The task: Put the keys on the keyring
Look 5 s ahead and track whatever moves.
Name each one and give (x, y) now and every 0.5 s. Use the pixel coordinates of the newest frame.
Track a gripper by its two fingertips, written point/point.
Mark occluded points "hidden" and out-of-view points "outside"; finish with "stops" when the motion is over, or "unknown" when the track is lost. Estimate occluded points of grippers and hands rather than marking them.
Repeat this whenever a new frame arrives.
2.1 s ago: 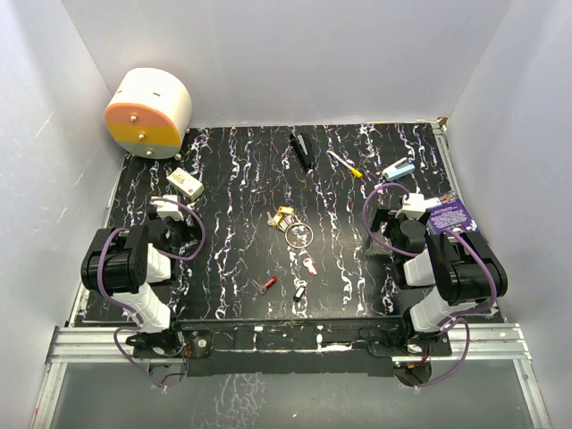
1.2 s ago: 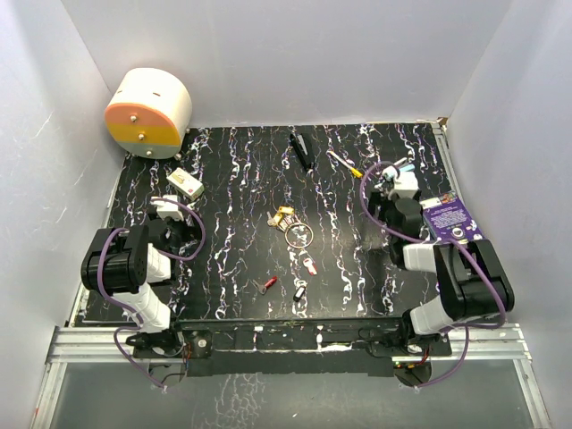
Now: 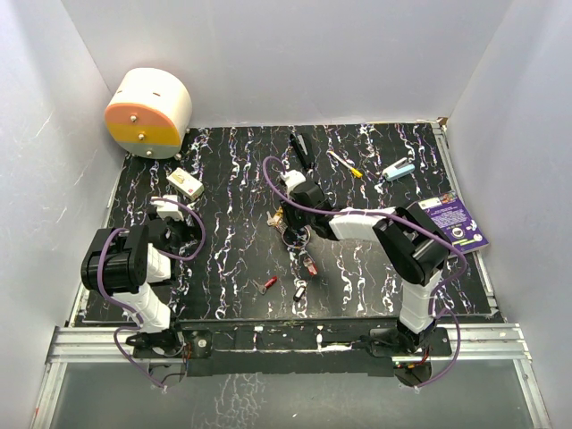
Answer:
large metal keyring with yellow-tagged keys: (289, 227) (286, 227) (281, 228) (281, 228) (278, 227) (276, 227) (274, 230) stops
robot's right gripper: (285, 219)/(291, 215) (287, 217)/(290, 215) (280, 218)/(286, 215) (272, 217)/(279, 213) (274, 220)/(281, 217) (271, 219)/(278, 216) (270, 221)/(273, 220) (272, 220)/(274, 219) (272, 212)/(277, 209) (270, 218)/(276, 215) (272, 219)/(278, 216)

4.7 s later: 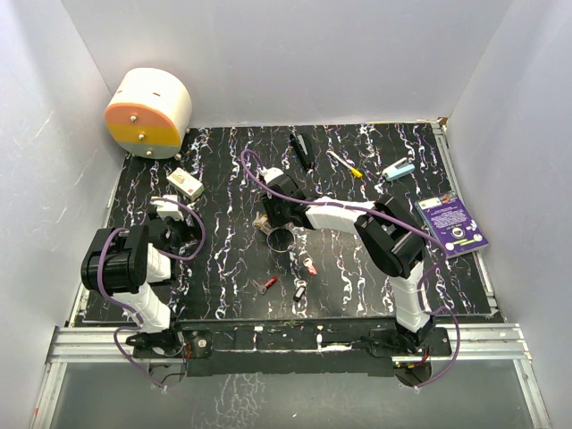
large metal keyring with yellow-tagged keys: (273, 231) (273, 230) (268, 219) (240, 216) (246, 230) (262, 240) (263, 241) (263, 241) (263, 241) (270, 242) (282, 243)
robot's right gripper: (270, 219)/(276, 216) (274, 219)/(277, 218) (260, 213)/(263, 212) (237, 199)/(239, 197) (252, 227)/(254, 225) (280, 243)/(284, 239) (282, 241)/(287, 237) (268, 244)/(274, 240) (272, 251)/(276, 247) (281, 243)/(282, 242) (313, 238)/(324, 233)

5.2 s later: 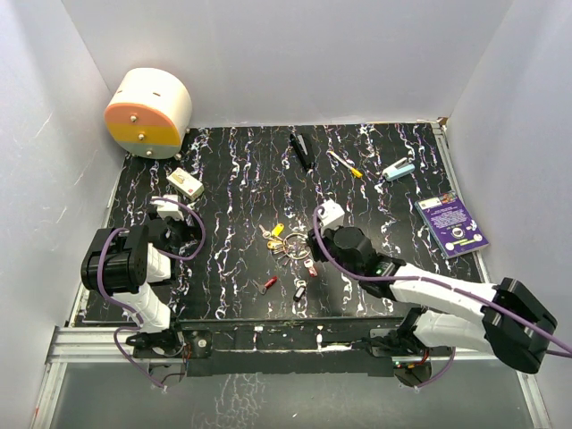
large metal keyring with yellow-tagged keys: (285, 243) (285, 243) (285, 243) (285, 243) (283, 243) (273, 240) (268, 238) stops
robot's right gripper: (306, 239)/(316, 232) (285, 255)/(289, 246) (287, 262)/(290, 252) (283, 260)/(285, 252) (281, 261)/(283, 254) (264, 250)/(267, 245) (258, 249)/(261, 244) (258, 250)/(260, 245) (248, 249)/(249, 244) stops

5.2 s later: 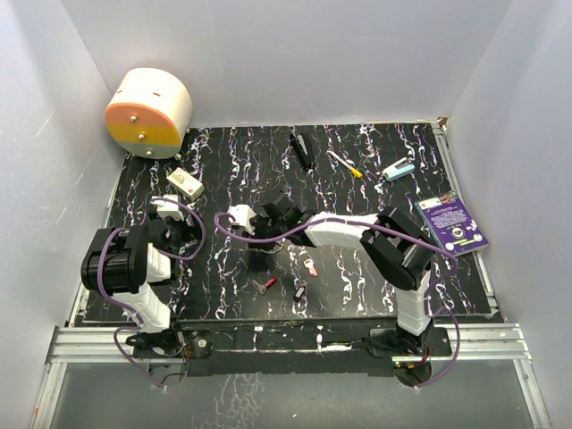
large metal keyring with yellow-tagged keys: (267, 236) (267, 236) (267, 236) (267, 236) (265, 235) (268, 237) (271, 240) (274, 247) (278, 254) (281, 261) (282, 261)
robot's right gripper: (248, 246)/(249, 241) (249, 247)/(250, 243) (249, 247)/(249, 243) (249, 243)/(250, 239) (248, 240)/(248, 237) (254, 243)/(254, 240) (257, 251)/(258, 247) (255, 248)/(256, 247) (263, 259)/(264, 258) (265, 265)/(265, 263) (267, 260)/(268, 258)

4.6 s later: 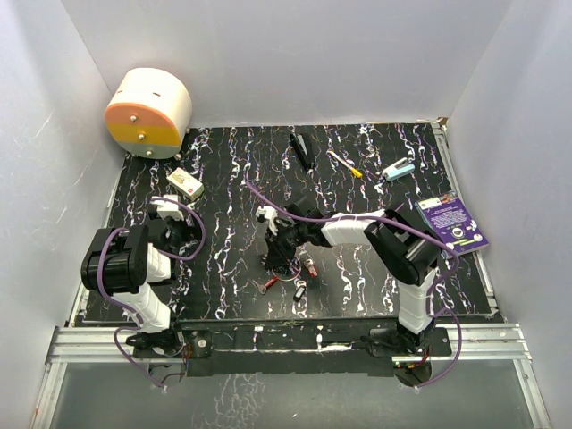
large metal keyring with yellow-tagged keys: (282, 262) (282, 260) (282, 260) (293, 246) (287, 238) (287, 243) (308, 239) (308, 237) (303, 236) (298, 234) (297, 232)
robot's left gripper: (175, 217)/(203, 217) (175, 217)/(203, 217) (175, 217)/(203, 217) (178, 204)/(202, 205) (209, 178)/(228, 187) (234, 189)/(249, 202) (241, 201)/(255, 216) (234, 200)/(250, 213) (220, 195)/(239, 207) (214, 193)/(233, 204) (211, 194)/(231, 204)
robot's right gripper: (265, 265)/(266, 263) (265, 261)/(266, 258) (267, 264)/(268, 263) (279, 223)/(280, 221) (292, 208)/(293, 207) (298, 209)/(298, 208) (305, 211)/(306, 210) (317, 211)/(318, 210) (287, 221)/(288, 220) (270, 217)/(271, 216) (270, 220)/(272, 219)

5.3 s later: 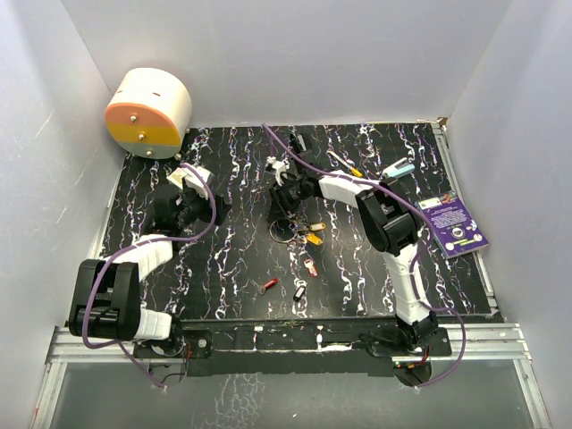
large metal keyring with yellow-tagged keys: (297, 232) (297, 233) (297, 233) (296, 232) (296, 233) (296, 233) (295, 234) (292, 237) (292, 240) stops
robot's left gripper: (212, 194)/(232, 204) (211, 194)/(231, 204) (212, 194)/(232, 204) (212, 193)/(232, 204) (212, 193)/(232, 204) (212, 193)/(232, 204) (216, 197)/(235, 208) (241, 209)/(252, 220) (257, 212)/(264, 224) (264, 221)/(266, 234) (268, 231)/(269, 241)
robot's right gripper: (267, 221)/(271, 217) (267, 223)/(273, 216) (268, 222)/(274, 216) (265, 220)/(271, 214) (261, 219)/(268, 217) (264, 218)/(271, 218) (260, 221)/(269, 220) (261, 226)/(267, 226) (261, 228)/(267, 228) (264, 235)/(268, 235) (263, 240)/(267, 239)

